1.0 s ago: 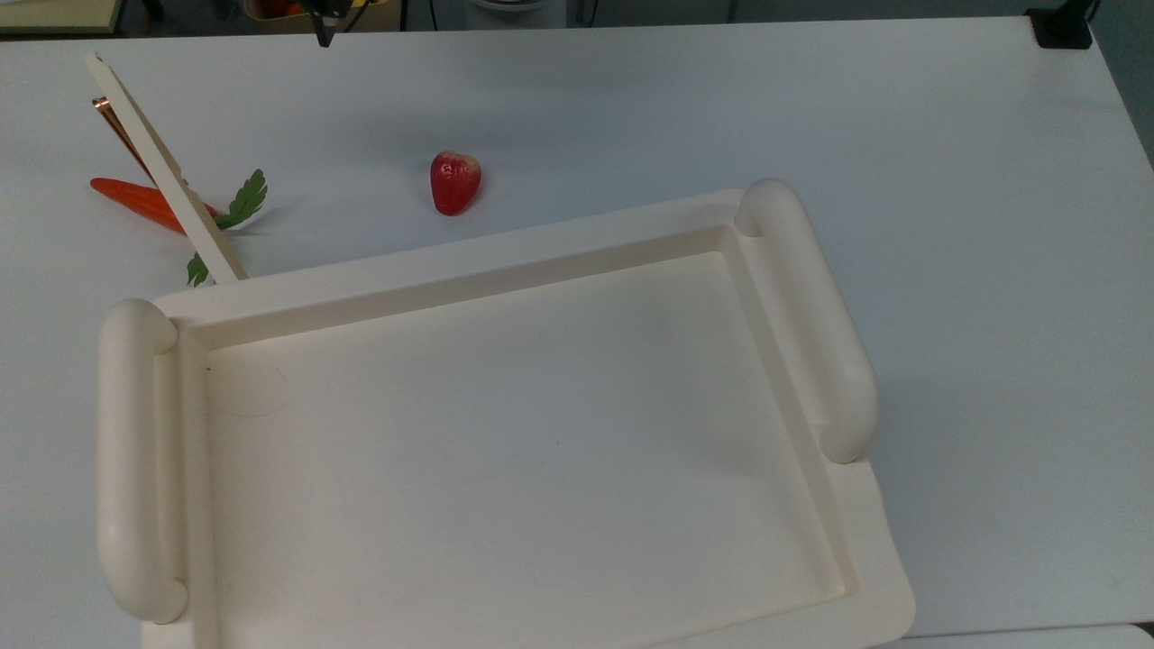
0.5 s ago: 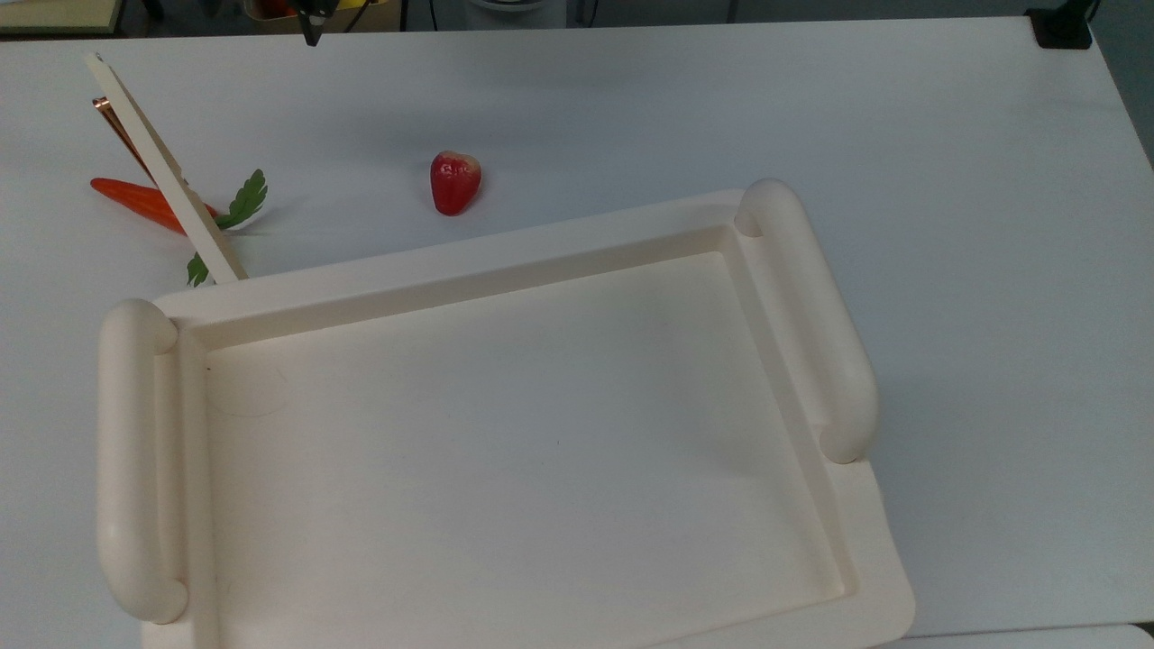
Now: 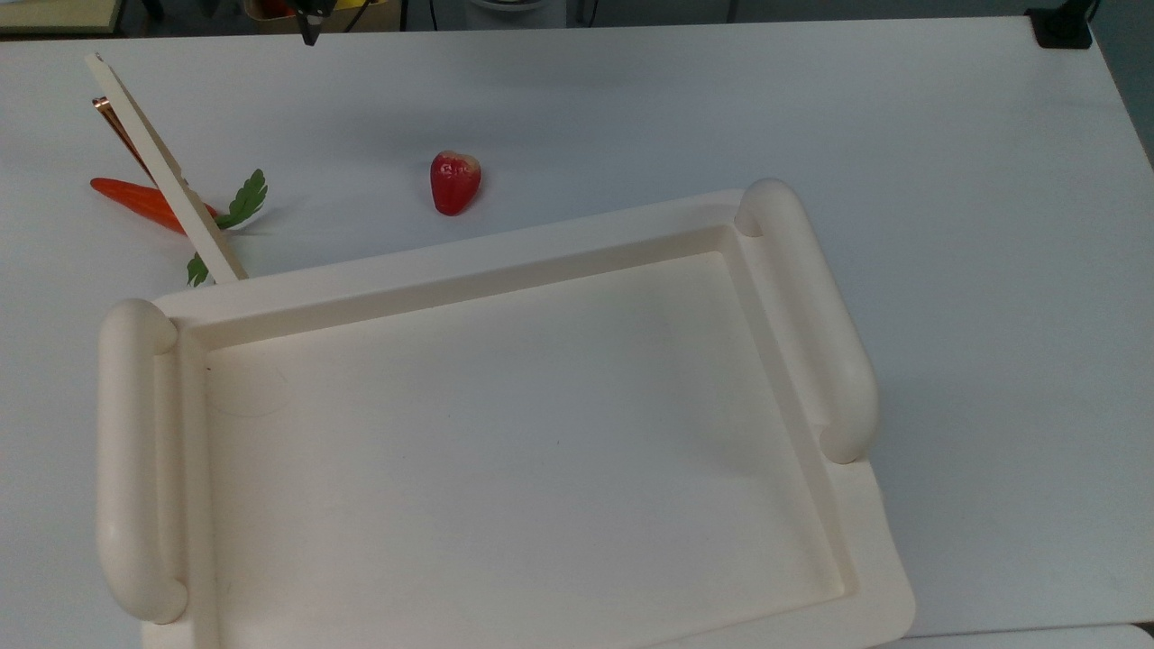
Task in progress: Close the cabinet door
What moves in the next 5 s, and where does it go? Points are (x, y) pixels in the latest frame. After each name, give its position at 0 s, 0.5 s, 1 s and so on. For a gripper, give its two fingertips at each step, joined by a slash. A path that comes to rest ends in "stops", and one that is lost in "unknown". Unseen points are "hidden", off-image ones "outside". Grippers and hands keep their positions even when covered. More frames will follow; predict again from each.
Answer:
cream cabinet door with copper handle: (184, 198) (184, 198) (184, 198) (184, 198) (184, 198) (198, 196) (272, 184) (362, 192) (433, 213) hidden hidden
gripper: (222, 27)/(310, 46) (236, 38)/(300, 47) (232, 51)/(233, 51) (137, 58)/(138, 58) (81, 122)/(82, 122) (87, 152)/(88, 151) (236, 109)/(236, 109) (352, 87)/(353, 86) (465, 226)/(466, 226) (516, 308)/(517, 308) (527, 333)/(528, 333)

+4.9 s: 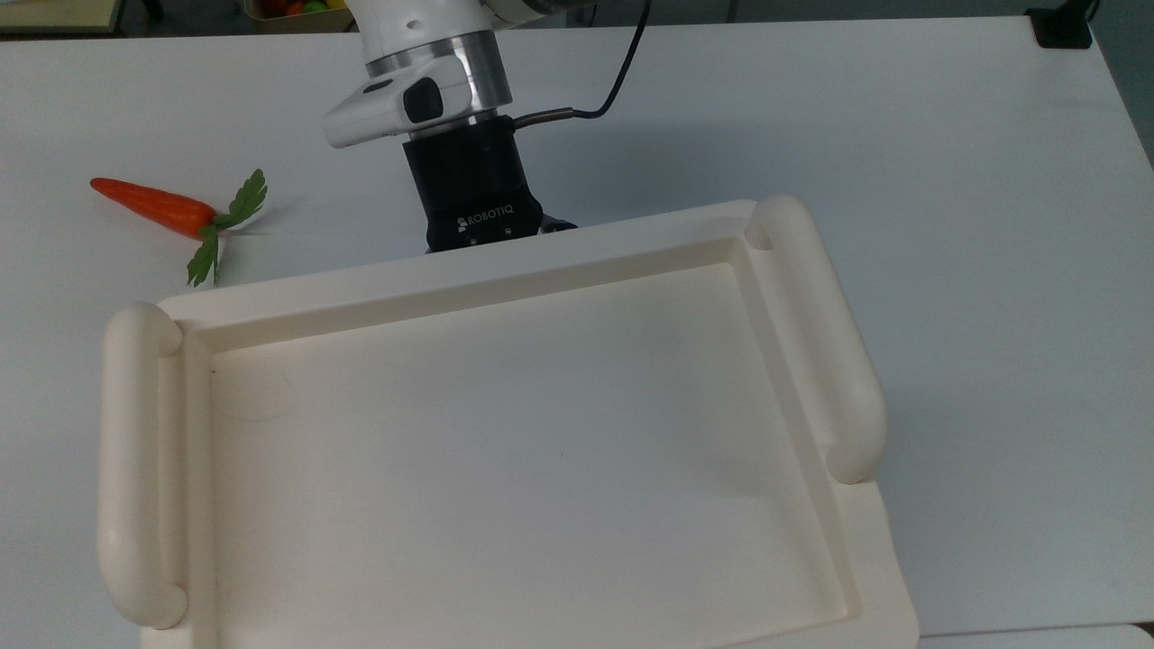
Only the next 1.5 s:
gripper: (525, 332)/(526, 331) (516, 319)/(517, 318) (409, 211)/(430, 207) (333, 136)/(403, 141)

